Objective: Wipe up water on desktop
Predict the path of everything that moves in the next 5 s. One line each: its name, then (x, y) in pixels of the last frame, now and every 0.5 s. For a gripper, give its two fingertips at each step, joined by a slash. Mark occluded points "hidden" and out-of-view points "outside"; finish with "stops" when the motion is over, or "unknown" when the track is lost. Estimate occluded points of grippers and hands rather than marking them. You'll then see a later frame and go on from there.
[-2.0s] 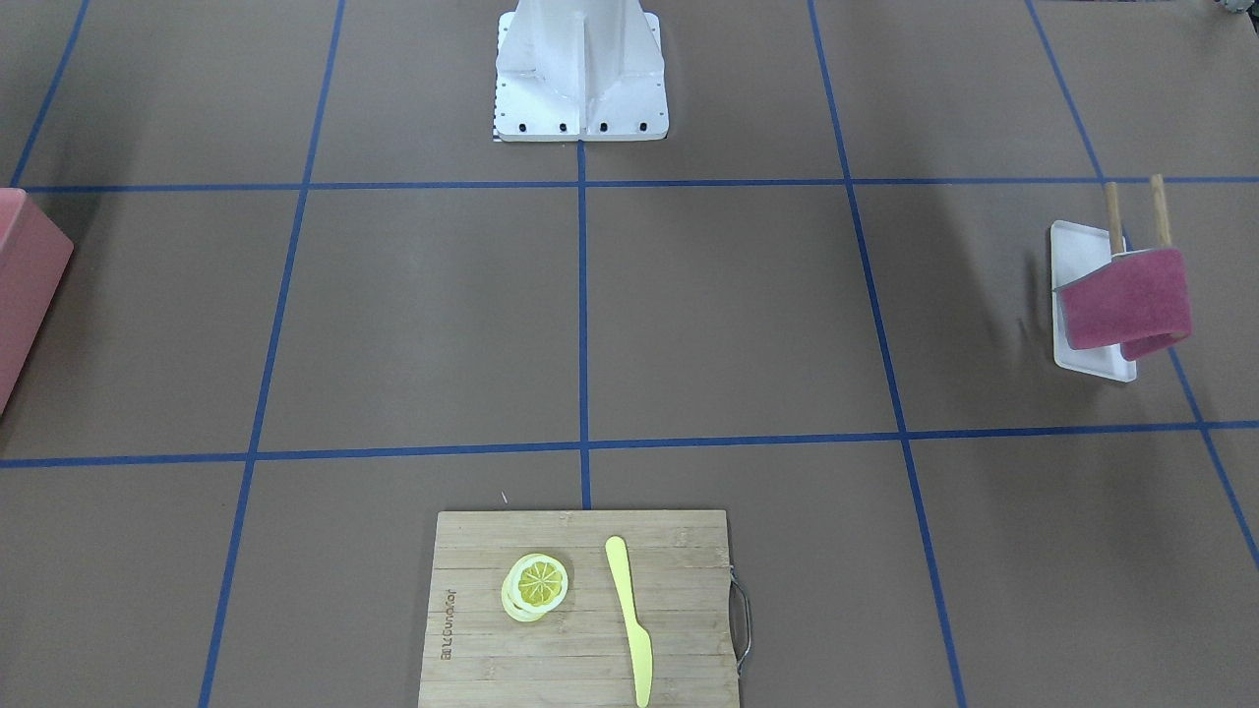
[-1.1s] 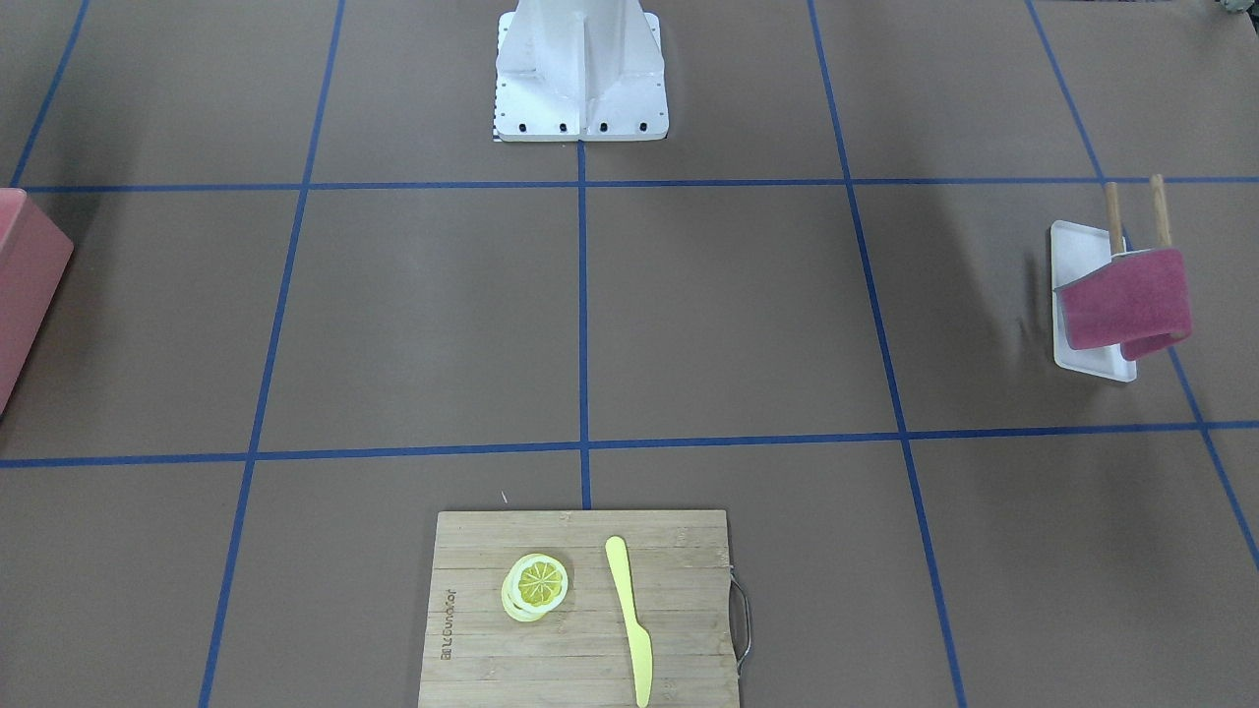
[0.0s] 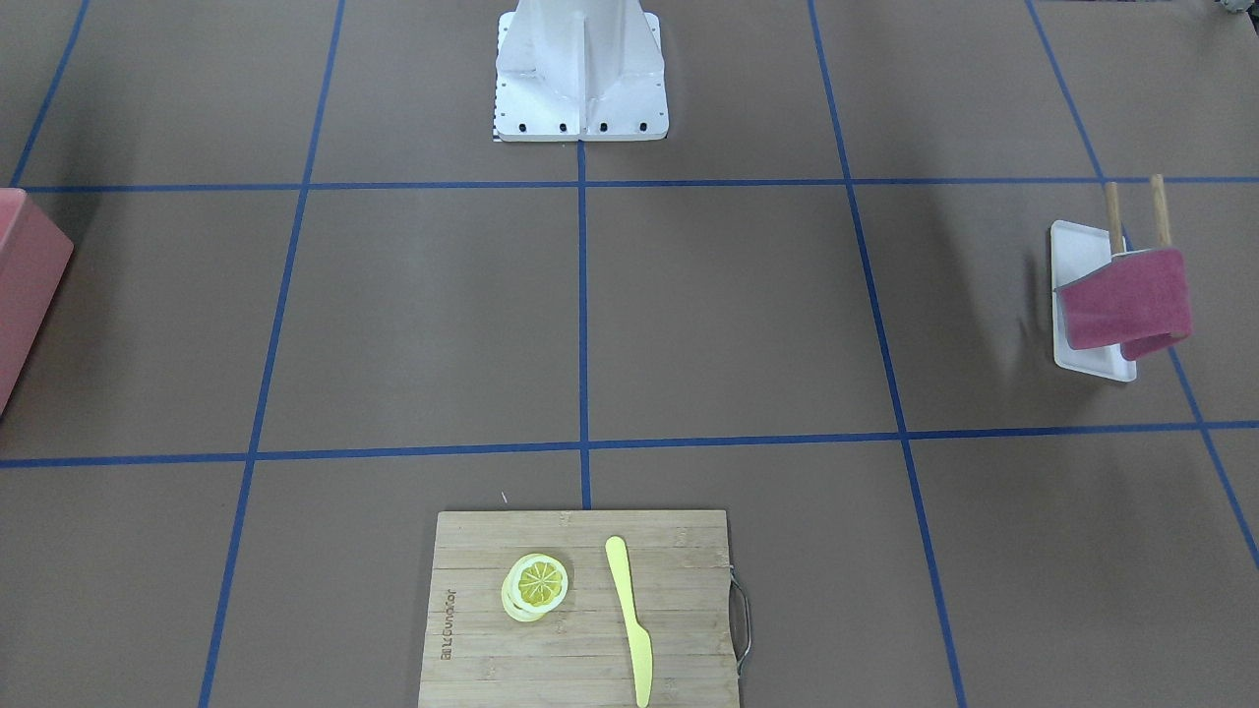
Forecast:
pink cloth: (1127, 303) (1127, 303) (1127, 303) (1127, 303) (1127, 303) (1127, 303) (1127, 304) (1127, 303) (1126, 300) (1137, 326) (1153, 364)
robot's left gripper: outside outside outside outside (1235, 332)/(1176, 313) (1202, 324)/(1164, 311) (1186, 321)/(1172, 317) (1181, 318)/(1179, 317) (1171, 305)/(1170, 305) (1197, 321)/(1196, 320) (1212, 356)/(1210, 356)

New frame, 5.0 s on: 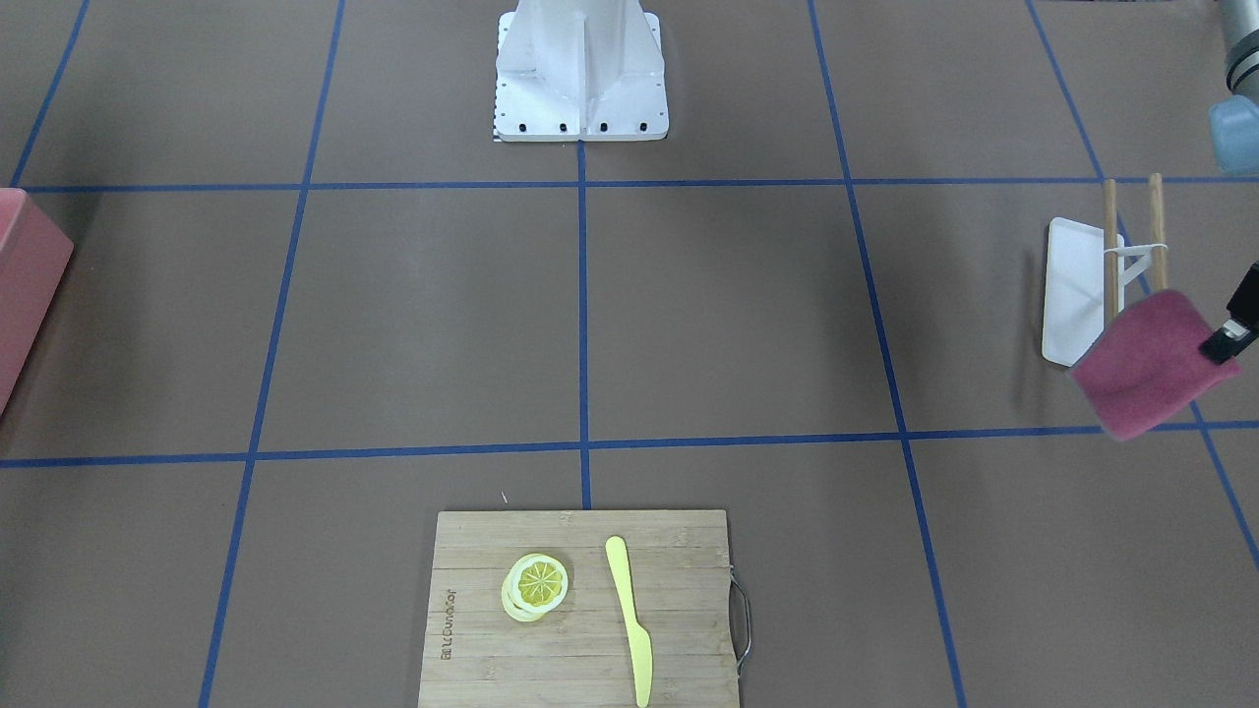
pink cloth: (1153, 364) (1017, 386) (874, 394) (731, 400) (637, 374) (561, 341) (534, 302) (512, 270) (517, 271) (526, 260) (517, 268)
robot's left gripper: (1212, 356)/(1210, 356) (1084, 375)/(1083, 375) (913, 393)/(912, 393) (768, 394)/(766, 395) (665, 376)/(663, 377) (586, 318)/(585, 318) (540, 258)/(538, 259) (538, 252)/(537, 252) (544, 255)/(543, 255) (541, 241)/(540, 241) (557, 236)/(556, 236)
robot's right gripper: outside outside outside (221, 266)/(132, 301) (424, 262)/(347, 294) (495, 267)/(425, 292) (507, 267)/(446, 288) (492, 277)/(475, 283) (484, 277)/(484, 278) stops

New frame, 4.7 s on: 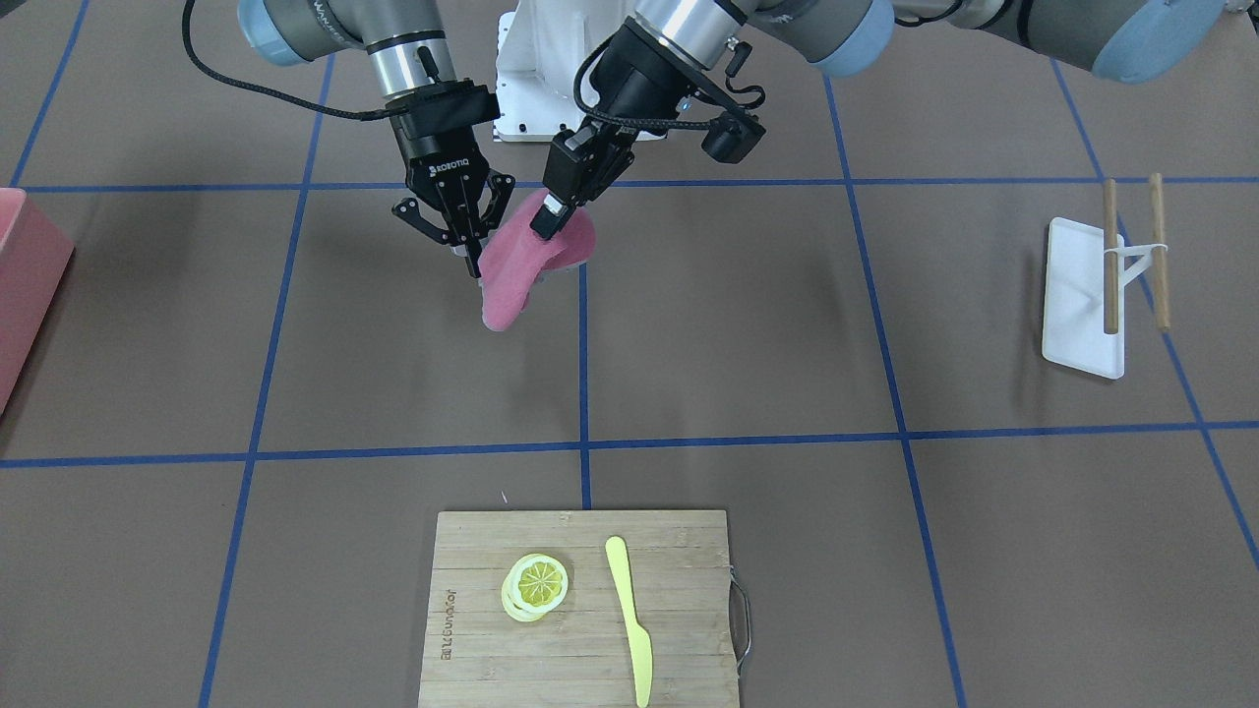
pink cloth: (529, 256) (509, 277) (488, 299) (463, 321) (436, 343) (409, 365) (356, 348) (353, 335) (424, 338) (495, 341) (526, 324)
robot's left gripper: (542, 230)/(541, 231) (563, 239)/(562, 239) (627, 264)/(601, 264) (745, 301)/(684, 293) (949, 346)/(866, 332) outside/(1160, 319) outside outside outside outside outside
robot's right gripper: (481, 277)/(481, 277) (481, 273)/(481, 273) (484, 262)/(484, 263) (477, 255)/(477, 255) (427, 278)/(427, 278) (365, 304)/(364, 304) (278, 281)/(277, 281) (231, 272)/(230, 272) (370, 283)/(370, 283) (541, 301)/(541, 301) (585, 242)/(584, 242)

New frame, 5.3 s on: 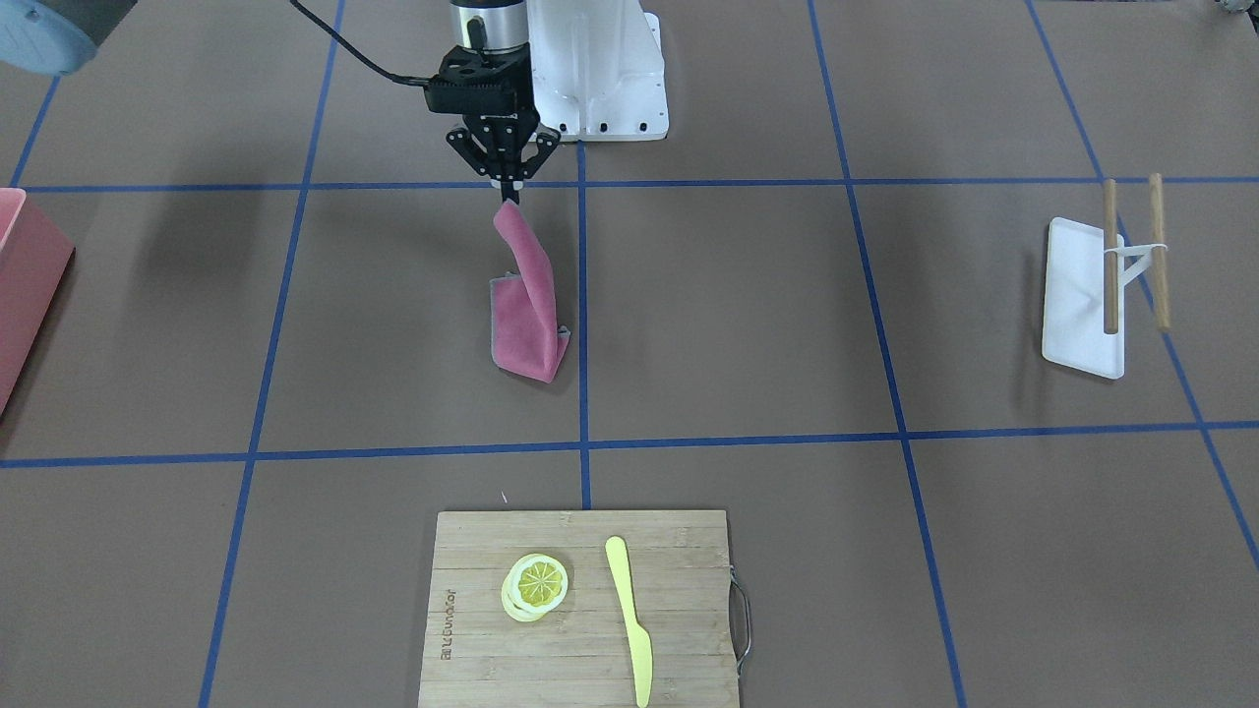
pink cloth: (527, 305) (449, 281) (423, 279) (437, 293) (449, 295) (449, 276) (407, 295) (389, 338) (332, 350) (246, 341) hidden
robot's right gripper: (512, 209)/(512, 209) (368, 209)/(367, 209) (261, 265)/(260, 265) (380, 328)/(380, 328) (514, 283)/(514, 283) (444, 214)/(444, 214) (323, 266)/(322, 266) (322, 357)/(321, 357) (288, 326)/(288, 326) (178, 266)/(178, 266) outside

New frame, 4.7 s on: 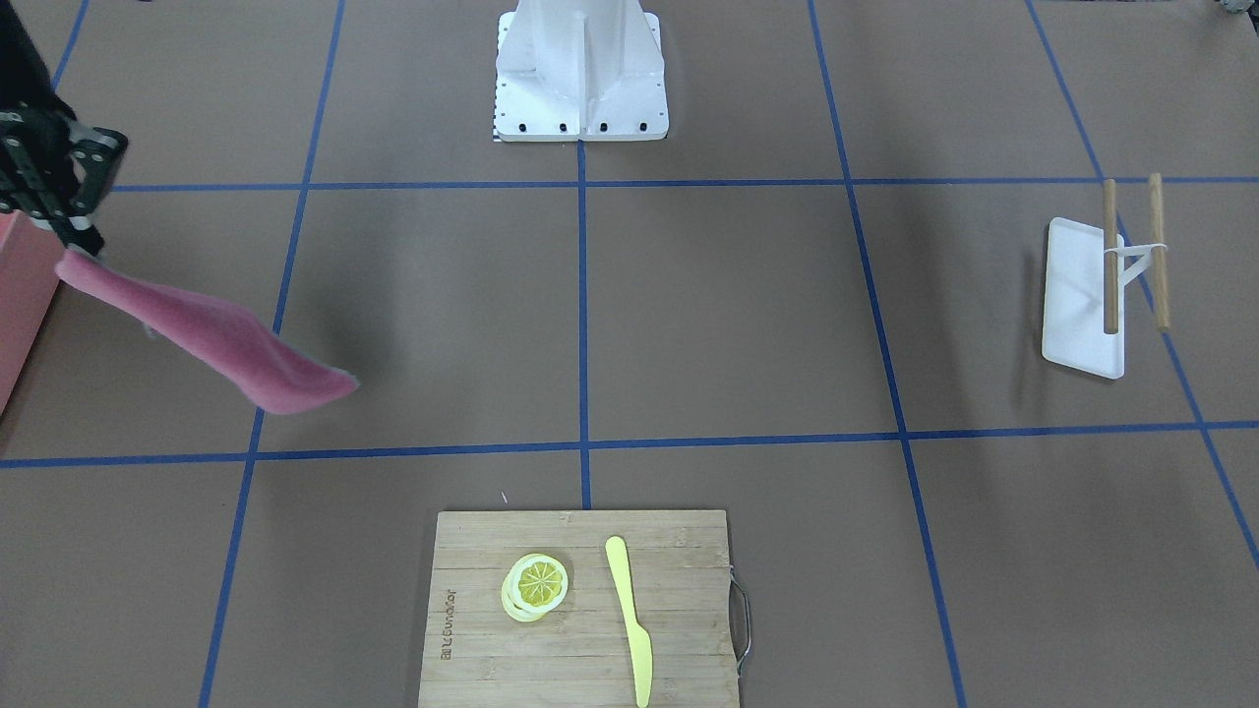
robot's right gripper: (89, 250)/(88, 250) outside outside outside outside outside outside outside outside outside outside

